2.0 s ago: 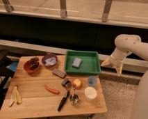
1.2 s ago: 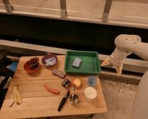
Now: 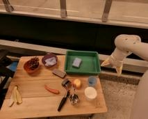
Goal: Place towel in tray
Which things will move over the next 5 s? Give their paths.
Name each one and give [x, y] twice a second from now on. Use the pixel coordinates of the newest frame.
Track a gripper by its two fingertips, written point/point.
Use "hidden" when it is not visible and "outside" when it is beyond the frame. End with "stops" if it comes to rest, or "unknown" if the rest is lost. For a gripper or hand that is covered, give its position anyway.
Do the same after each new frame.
robot's right gripper: [104, 66]/[120, 75] [100, 64]/[116, 72] [86, 57]/[102, 65] [87, 57]/[102, 65] [80, 55]/[95, 62] [68, 47]/[82, 53] [68, 48]/[82, 54] [59, 46]/[74, 51] [50, 44]/[65, 49] [49, 45]/[64, 50] [42, 49]/[56, 53]

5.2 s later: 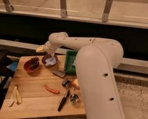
robot's right gripper: [40, 51]/[54, 55] [39, 52]/[53, 56] [39, 53]/[53, 57] [43, 54]/[56, 58] [42, 54]/[55, 58] [43, 55]/[55, 59] [43, 56]/[55, 60] [45, 56]/[57, 59] [44, 58]/[56, 60] [47, 59]/[52, 60] [48, 59]/[49, 59]

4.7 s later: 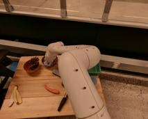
crumpled pale blue towel: [49, 62] [49, 61] [49, 58] [58, 57] [68, 56] [77, 57] [76, 57] [81, 58] [85, 61] [85, 63] [86, 64]
robot's right gripper: [48, 60]/[50, 60] [48, 58]/[49, 58] [50, 53]/[51, 53] [58, 49]/[59, 50] [69, 50]/[70, 51] [77, 52]/[78, 53] [77, 52]/[77, 53] [83, 52]/[84, 52] [86, 55]/[89, 58] [86, 54]/[94, 63] [83, 53]/[91, 64]

